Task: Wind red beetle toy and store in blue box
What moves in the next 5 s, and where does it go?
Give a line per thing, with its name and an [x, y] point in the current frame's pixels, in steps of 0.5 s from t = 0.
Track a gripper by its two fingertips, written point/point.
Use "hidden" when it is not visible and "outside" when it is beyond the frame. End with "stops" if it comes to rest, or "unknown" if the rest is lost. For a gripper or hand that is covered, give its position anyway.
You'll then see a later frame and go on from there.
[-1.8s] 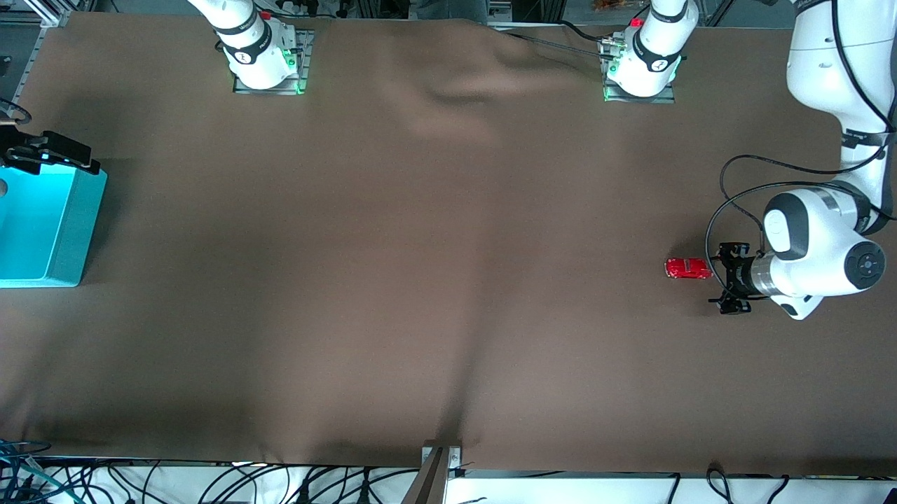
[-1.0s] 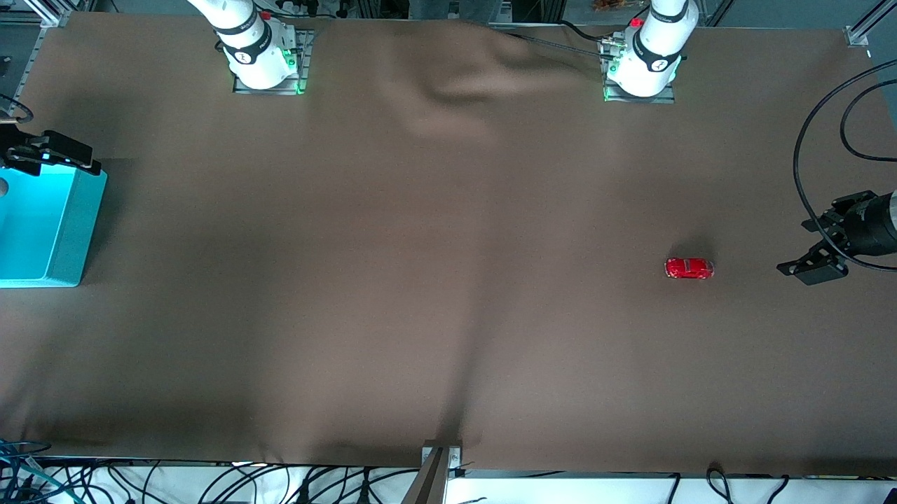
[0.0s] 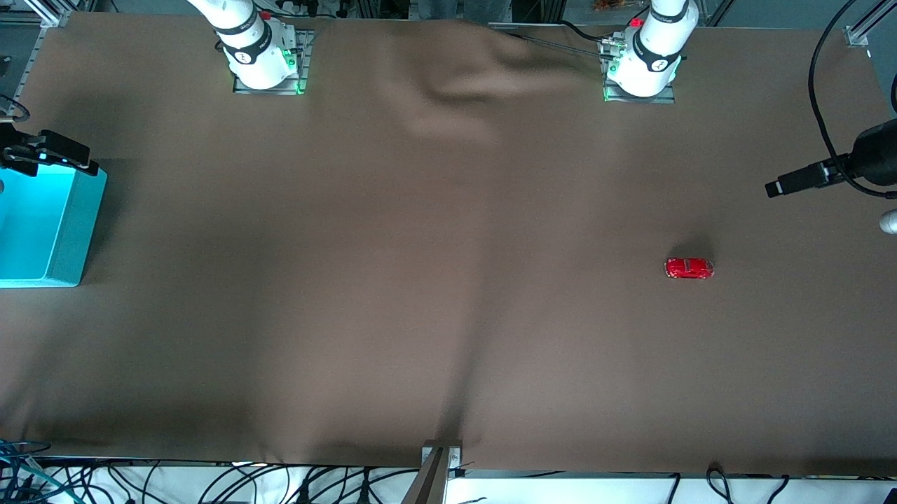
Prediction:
right gripper: [775, 181]/[767, 192] [757, 150]/[751, 165] [761, 154]/[757, 169] [772, 170]/[766, 182] [780, 188]/[771, 199] [783, 204]/[764, 225] [772, 220]/[749, 259] [743, 239]/[732, 282] [716, 251]/[715, 294] [695, 253]/[695, 295] [688, 255]/[688, 294]

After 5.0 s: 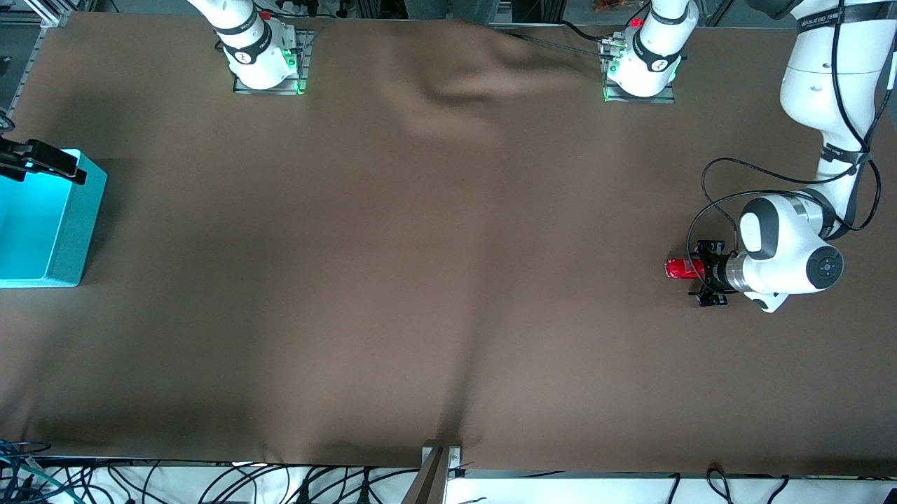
red beetle toy car: [690, 269] [690, 270] [686, 277] [663, 288] [618, 293] [592, 287] [597, 287] [603, 287] [619, 289] [641, 292] [650, 291]
right gripper: [688, 255]/[688, 294] [690, 260]/[690, 284] [688, 266]/[688, 290] [666, 276]/[667, 299] [619, 281]/[621, 304] [591, 276]/[594, 298] [595, 276]/[596, 298] [601, 277]/[602, 299] [618, 278]/[620, 301] [641, 281]/[642, 304] [650, 281]/[651, 304]

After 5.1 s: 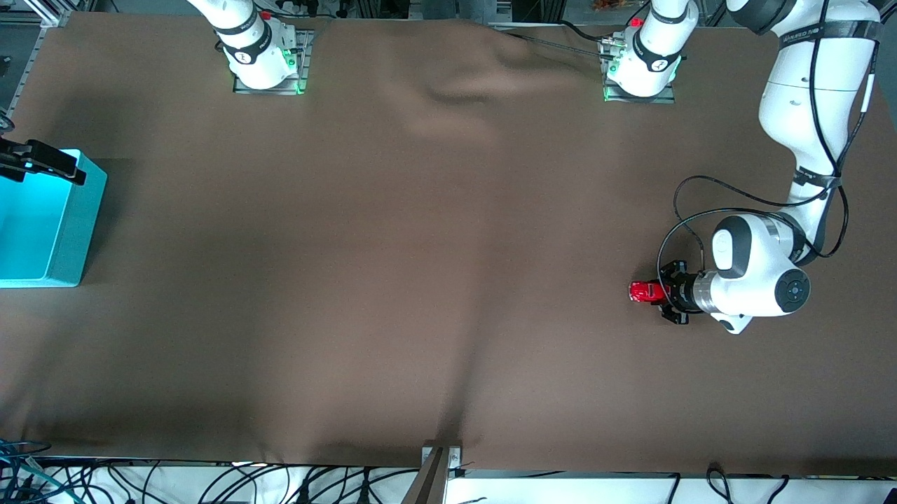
red beetle toy car: [652, 291] [655, 291] [661, 292] [667, 293] [670, 293] [660, 291] [524, 278] [321, 261] [167, 250] [118, 246] [118, 246]
right gripper: [652, 281]/[653, 304] [655, 281]/[656, 304] [661, 281]/[661, 304] [669, 281]/[669, 304] [671, 281]/[671, 304] [670, 279]/[673, 307] [670, 279]/[673, 307] [670, 279]/[673, 307] [670, 279]/[673, 307] [677, 280]/[678, 314] [710, 279]/[703, 320]

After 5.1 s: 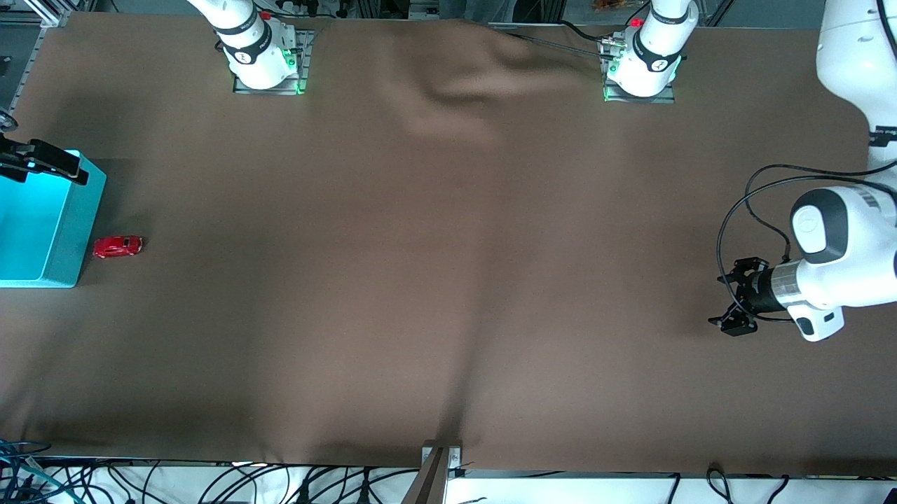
left gripper: [88, 181]/[80, 162] [92, 181]/[84, 162] [92, 188]/[84, 169] [106, 214]/[99, 198] [112, 241]/[107, 227] [108, 257]/[104, 244] [110, 270]/[103, 255] [106, 269]/[99, 248] [90, 263]/[88, 227] [101, 260]/[103, 225] [108, 257]/[110, 228]
right gripper: [718, 279]/[709, 321] [764, 249]/[737, 287] [793, 270]/[776, 285] [798, 269]/[790, 278] [804, 266]/[796, 276] [798, 267]/[789, 277] stops

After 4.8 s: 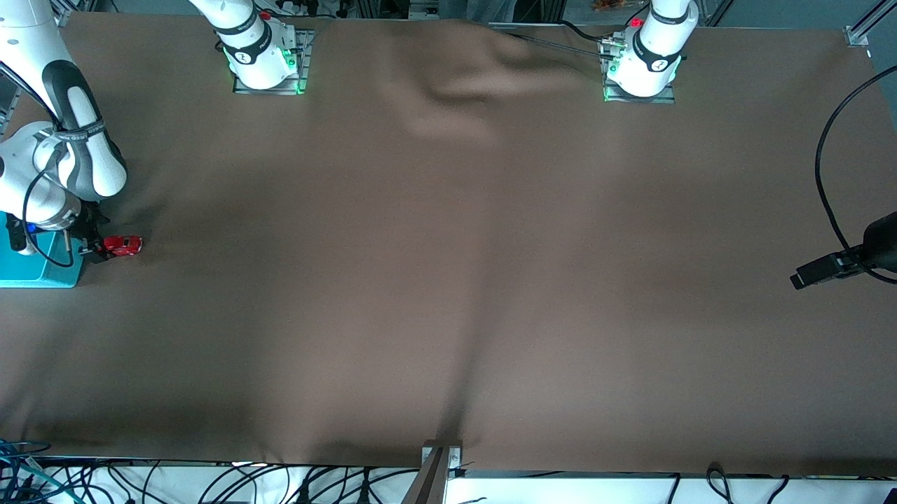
red beetle toy car: [118, 246] [116, 244] [117, 244] [117, 249] [115, 249] [109, 239] [88, 230] [53, 217] [25, 199] [11, 189] [9, 193]
left gripper: [106, 259]/[109, 225] [109, 255]/[112, 231] [111, 254]/[113, 233] [110, 258]/[112, 239] [109, 258]/[110, 241] [108, 247]/[108, 233] [93, 235]/[91, 224] [60, 218]/[59, 207] [31, 195]/[29, 185] [16, 184]/[14, 174] [15, 190]/[13, 180]

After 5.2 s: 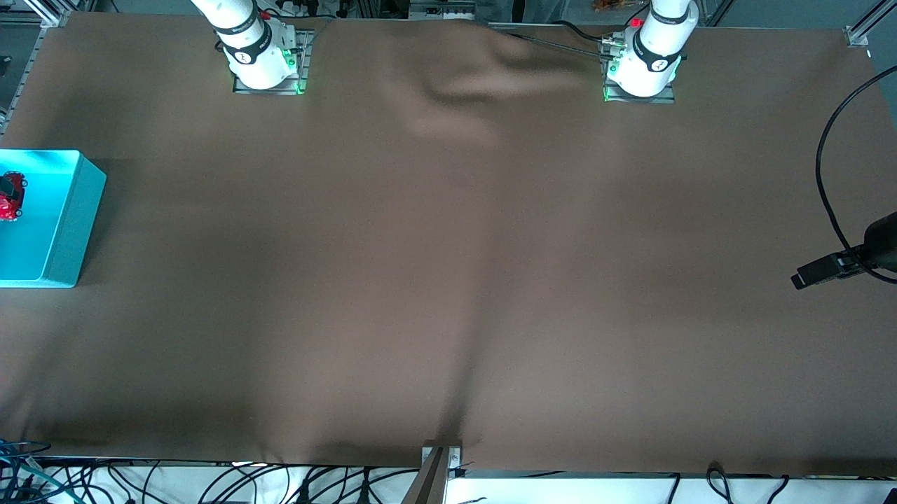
red beetle toy car: [8, 196] [22, 209] [31, 213] [41, 218] stops
left gripper: [15, 193]/[14, 183] [28, 206]/[27, 196] [38, 211]/[36, 202] [47, 216]/[45, 206] [52, 218]/[51, 207] [46, 221]/[43, 209] [34, 220]/[25, 207] [16, 206]/[8, 193] [7, 195]/[0, 183] outside outside

